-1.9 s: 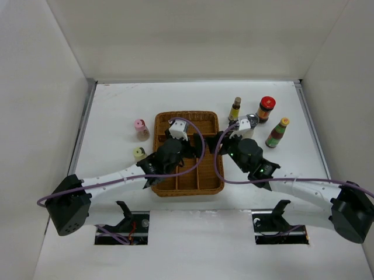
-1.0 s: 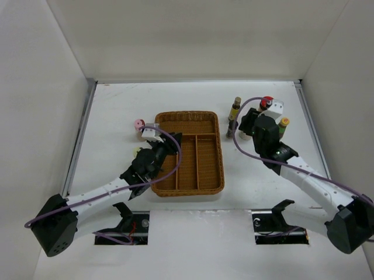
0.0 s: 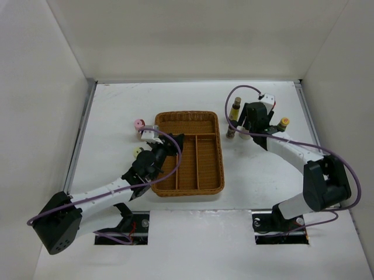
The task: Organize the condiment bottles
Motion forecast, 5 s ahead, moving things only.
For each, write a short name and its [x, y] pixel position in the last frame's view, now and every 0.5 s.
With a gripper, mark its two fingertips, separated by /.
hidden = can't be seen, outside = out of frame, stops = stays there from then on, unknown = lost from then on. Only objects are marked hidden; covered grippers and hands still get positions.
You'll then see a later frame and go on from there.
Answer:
white shaker with dark lid: [250, 126] [250, 123] [241, 119] [212, 116] [181, 120] [171, 121] stops
small black-capped spice bottle: [232, 129] [232, 129] [232, 129] [232, 129] [232, 129] [232, 129] hidden hidden [232, 129] [232, 129] [228, 120]
robot's left gripper: [172, 133]/[183, 134] [172, 133]/[183, 133] [172, 132]/[183, 133] [146, 131]/[157, 128] [137, 133]/[147, 129] [139, 134]/[150, 130] [139, 134]/[150, 130] [142, 134]/[153, 130] [145, 134]/[157, 130] stops
robot's right gripper: [244, 118]/[258, 123] [244, 118]/[257, 122] [243, 109]/[257, 112] [196, 97]/[210, 96] [166, 111]/[179, 108] [164, 117]/[177, 115] [169, 106]/[178, 105] [206, 113]/[206, 113] [230, 130]/[243, 132] [228, 124]/[239, 126] [230, 120]/[238, 121]

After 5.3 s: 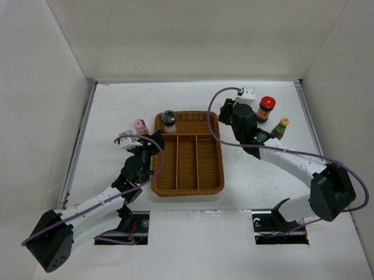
small black-capped spice bottle: [226, 115] [195, 115] [189, 122] stops
slim yellow-label bottle: hidden [235, 110] [235, 110] [235, 110] [235, 110] [235, 110] [235, 110] [234, 109] [225, 109] [210, 113] [205, 119]
robot's right gripper: [222, 108]/[231, 109] [191, 110]/[199, 110] [185, 118]/[195, 117] [193, 107]/[202, 107] [238, 95]/[247, 98] [233, 96]/[243, 98] [235, 101]/[241, 102] [236, 100]/[242, 101] [225, 94]/[231, 94] [206, 111]/[211, 110] [200, 110]/[209, 109]

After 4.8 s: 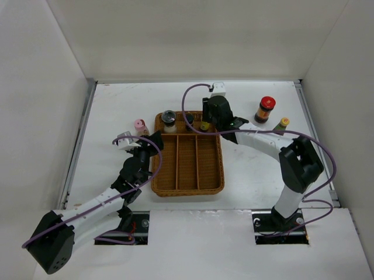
pink-capped shaker: [141, 129] [141, 129] [141, 129] hidden [141, 129] [141, 129] [141, 129] [141, 129] [141, 127] hidden [167, 149]
robot's left gripper: [147, 135]/[159, 130] [147, 135]/[159, 130] [147, 135]/[159, 130] [148, 128]/[157, 123] [130, 130]/[144, 119] [132, 131]/[147, 122] [133, 126]/[146, 119] [133, 125]/[144, 119] [134, 124]/[143, 119] [141, 113]/[151, 109] [158, 135]/[169, 133]
robot's right gripper: [204, 111]/[210, 110] [199, 109]/[209, 108] [223, 104]/[224, 104] [229, 122]/[233, 122] [221, 130]/[227, 130] [218, 131]/[225, 131] [215, 134]/[221, 133] stops

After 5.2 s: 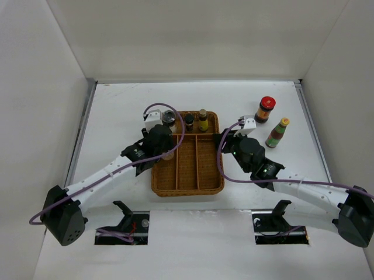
pale yellow-capped shaker: hidden hidden hidden [141, 157] [141, 157] [141, 157] [143, 153] [159, 161] [167, 168] stops
robot's left gripper: [160, 141]/[171, 139] [162, 142]/[176, 140] [150, 135]/[167, 131] [130, 151]/[144, 143] [133, 152]/[147, 146] [134, 152]/[144, 147] [134, 148]/[145, 144] [156, 154]/[168, 154] [161, 163]/[173, 164] [158, 160]/[176, 160] [148, 140]/[158, 140]
robot's right gripper: [213, 134]/[222, 133] [213, 134]/[222, 133] [213, 134]/[222, 133] [212, 134]/[221, 133] [212, 135]/[221, 134] [212, 135]/[221, 134] [211, 136]/[221, 134] [211, 136]/[221, 135] [212, 135]/[221, 134] [211, 135]/[221, 134] [221, 131]/[222, 131]

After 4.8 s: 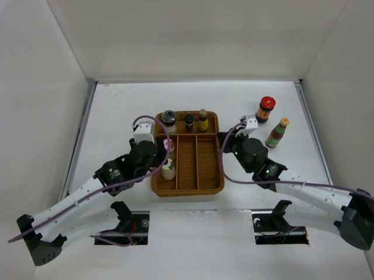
green-label sauce bottle with yellow cap: [278, 133] hidden [278, 133] [278, 133] [278, 133] [278, 133] [279, 131] [258, 126] [209, 127] [187, 131] [185, 138]
robot's left gripper: [151, 151]/[166, 151] [157, 136]/[167, 136] [168, 142]/[179, 143] [169, 141]/[181, 143] [170, 141]/[181, 143] [170, 141]/[182, 143] [170, 141]/[182, 143] [166, 140]/[178, 141] [154, 139]/[166, 138] [147, 138]/[159, 136] [147, 138]/[159, 136]
robot's right gripper: [217, 133]/[219, 132] [244, 120]/[250, 122] [281, 122]/[295, 130] [278, 119]/[293, 127] [278, 118]/[290, 124] [281, 120]/[288, 123] [284, 118]/[291, 121] [259, 109]/[267, 111] [205, 113]/[213, 112] [183, 119]/[190, 117] [180, 127]/[187, 124]

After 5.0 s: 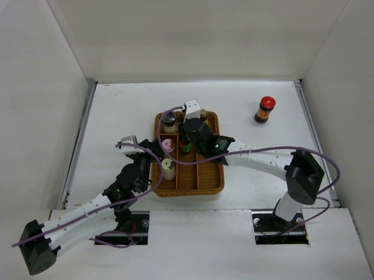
red-lidded sauce jar: [265, 110] [265, 110] [265, 110] [265, 110] [265, 110] [265, 110] [265, 110] [265, 110] [252, 110] [228, 128] [201, 151]
robot's right gripper: [180, 127]/[187, 124] [177, 124]/[188, 121] [205, 109]/[211, 108] [253, 111]/[266, 116] [257, 107]/[273, 112] [258, 108]/[273, 113] [257, 104]/[272, 108] [259, 103]/[272, 107] [248, 106]/[262, 109] [222, 120]/[238, 118] [192, 153]/[206, 146]

